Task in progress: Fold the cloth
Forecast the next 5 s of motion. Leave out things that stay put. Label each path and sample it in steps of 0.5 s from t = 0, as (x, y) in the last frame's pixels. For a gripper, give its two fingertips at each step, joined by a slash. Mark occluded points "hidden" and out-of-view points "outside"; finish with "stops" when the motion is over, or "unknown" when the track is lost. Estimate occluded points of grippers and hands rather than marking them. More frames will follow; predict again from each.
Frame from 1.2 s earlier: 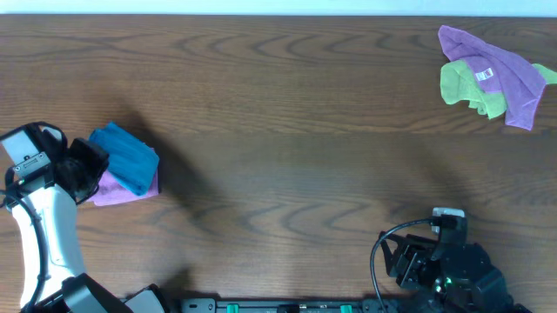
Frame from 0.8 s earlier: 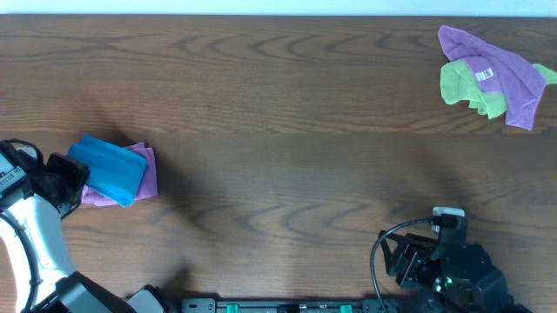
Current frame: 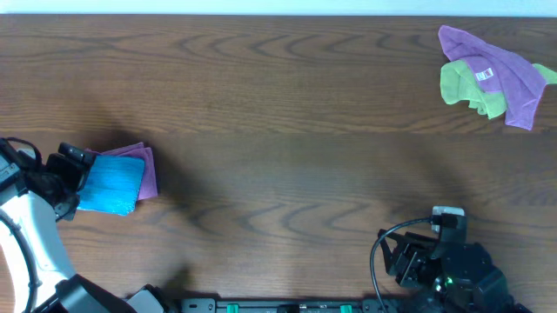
left gripper: (90, 159)/(71, 199) (100, 167)/(73, 186) (148, 167)/(108, 170) (178, 165)/(134, 167) (188, 170)/(140, 169) (191, 189)/(141, 186) (195, 209)/(142, 203) (195, 217)/(140, 211) (193, 217)/(137, 213) (191, 217)/(133, 216) (190, 217)/(131, 217)
right gripper: (380, 230)/(432, 225) (386, 210)/(438, 215) (422, 195)/(478, 206) (426, 196)/(481, 207) (426, 196)/(481, 207) (426, 196)/(481, 207) (426, 196)/(481, 207) (426, 196)/(481, 207) (426, 196)/(481, 207) (426, 196)/(481, 207) (418, 202)/(474, 210)

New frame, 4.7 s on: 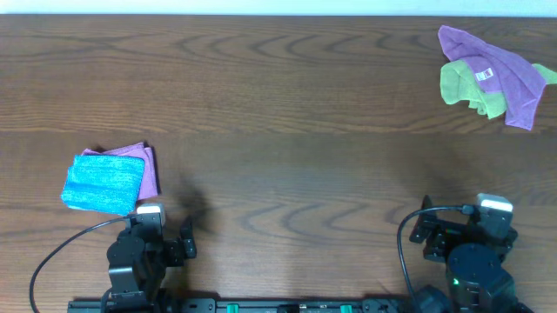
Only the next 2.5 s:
right gripper: (426, 196)/(481, 207) (413, 207)/(469, 213) (399, 218)/(456, 219) (395, 221)/(451, 221) (397, 221)/(454, 224) (398, 221)/(455, 224)

